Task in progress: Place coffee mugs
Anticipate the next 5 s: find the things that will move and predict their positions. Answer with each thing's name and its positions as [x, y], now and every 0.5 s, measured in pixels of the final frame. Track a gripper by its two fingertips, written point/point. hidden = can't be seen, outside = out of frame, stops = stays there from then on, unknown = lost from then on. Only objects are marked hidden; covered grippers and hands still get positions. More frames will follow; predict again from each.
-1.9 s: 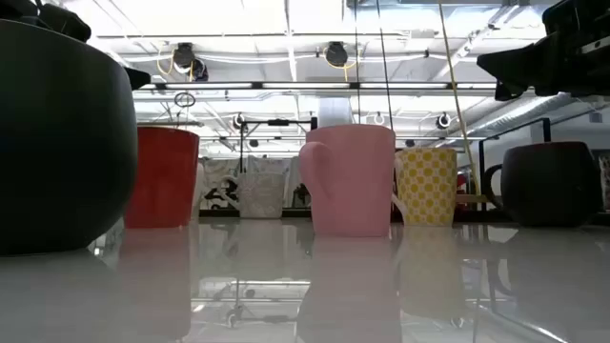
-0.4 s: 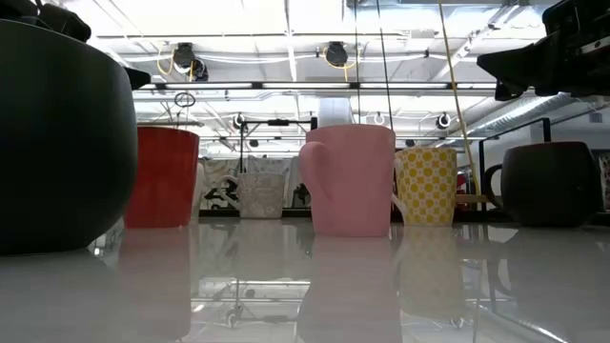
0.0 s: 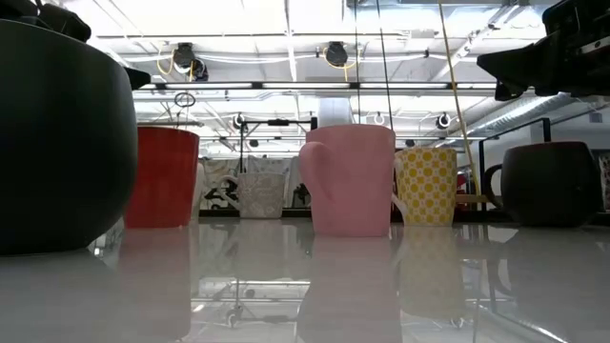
robot's left gripper: [152, 80]/[152, 80] [152, 80]/[151, 80] [152, 80]/[152, 80] [152, 80]/[151, 80] [152, 80]/[151, 80] [152, 80]/[152, 80] [152, 80]/[152, 80] [152, 81]/[151, 81] [147, 74]/[147, 74] [147, 57]/[147, 56] outside
robot's right gripper: [479, 66]/[479, 66] [479, 66]/[479, 66] [479, 66]/[479, 66] [479, 66]/[479, 66] [479, 66]/[479, 66] [473, 72]/[473, 72] [473, 72]/[473, 72] [468, 77]/[468, 77] [471, 48]/[471, 48] [485, 5]/[485, 5] [464, 40]/[464, 40]

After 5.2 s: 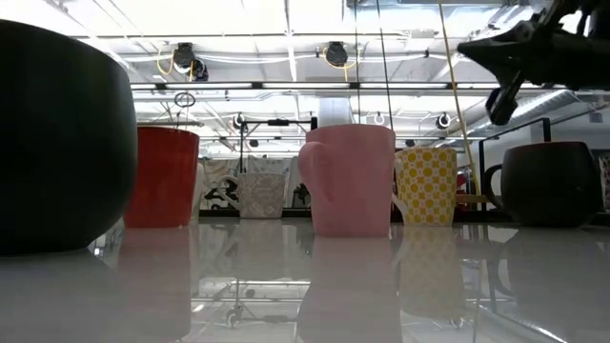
red mug: [156, 177] [156, 177] [156, 177] [156, 177] [156, 177] [156, 177] [156, 177] [156, 177] [165, 169] [205, 129] [271, 57]
robot's left gripper: outside outside outside outside [200, 37]/[204, 35] [197, 76]/[217, 67] [159, 113]/[178, 115] [152, 139]/[167, 140] [159, 151]/[159, 152] [207, 103]/[205, 103] [249, 29]/[246, 28]
robot's right gripper: [457, 56]/[457, 56] [463, 18]/[463, 18] [457, 31]/[457, 31] [447, 58]/[447, 58] [445, 64]/[445, 64] [445, 61]/[445, 61] [446, 61]/[446, 61] [445, 80]/[445, 80] [442, 40]/[442, 40] outside outside

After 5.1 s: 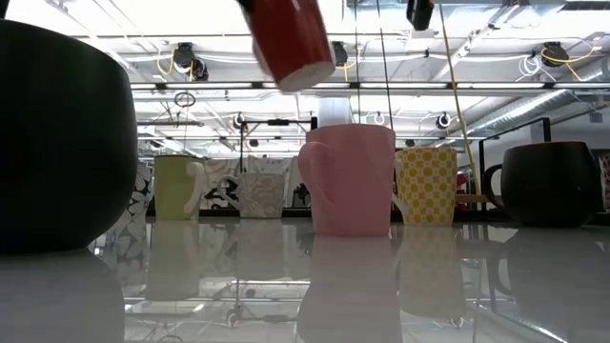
red mug: [289, 38] [301, 17] [311, 0] [311, 0] [311, 0] [310, 0] [310, 0] hidden hidden hidden hidden
robot's left gripper: [257, 9]/[254, 9] outside outside outside outside outside outside outside outside outside outside

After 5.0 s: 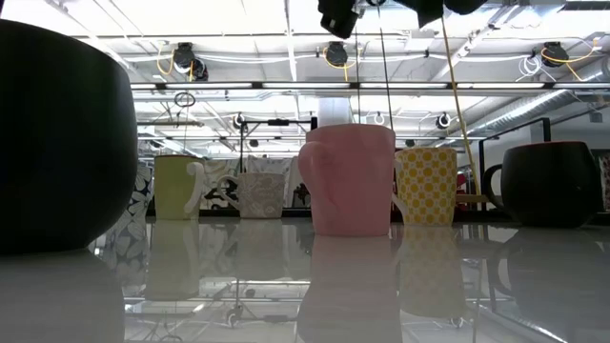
red mug: hidden [290, 0] [290, 1] [292, 3] [289, 7] [284, 11] [279, 14] [288, 17] [298, 20] [290, 31] [318, 35]
robot's left gripper: outside outside outside outside outside outside outside [273, 3]/[272, 3] outside [282, 14]/[282, 14] [309, 18]/[308, 19]
robot's right gripper: outside outside/[290, 3] outside/[289, 12] outside/[291, 17] outside/[293, 27] outside/[295, 32] [310, 11]/[308, 51] outside/[352, 10] outside outside outside/[349, 9]

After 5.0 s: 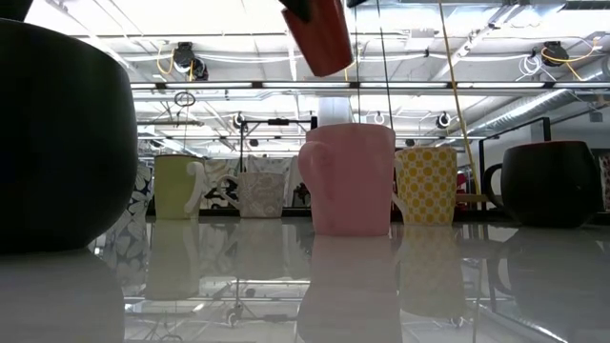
red mug: [318, 35] [318, 40] [323, 44] [333, 48] [347, 59] [367, 81] [380, 93] [387, 99] [402, 110] [427, 127] [438, 141]
robot's left gripper: [309, 18]/[308, 19] [309, 24]/[309, 25] [318, 15]/[317, 17] outside outside outside outside outside stops
robot's right gripper: outside/[349, 9] [328, 4]/[345, 25] [342, 22]/[349, 30] [347, 30]/[347, 30] [363, 45]/[363, 45] [382, 69]/[382, 69] [402, 82]/[402, 82] [401, 88]/[401, 88] [414, 89]/[414, 89] [439, 111]/[439, 111] [446, 119]/[446, 119]

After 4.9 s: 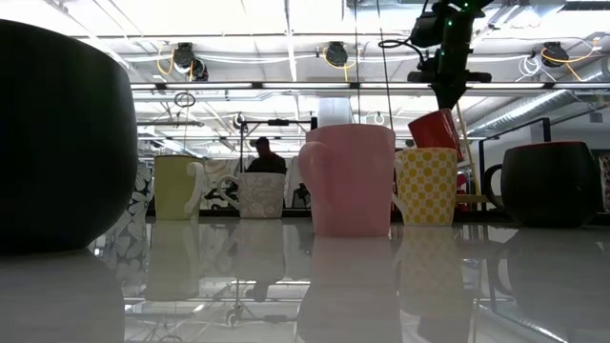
red mug: [437, 139] [446, 149] [456, 158] [465, 166] [472, 167] [477, 168] stops
robot's right gripper: [445, 117]/[445, 117] [458, 133]/[458, 133] [464, 133]/[465, 133] [469, 143]/[470, 143] [469, 136]/[473, 135] [461, 131]/[472, 130] [446, 107]/[458, 109] [442, 65]/[454, 71] [438, 18]/[449, 31] outside outside

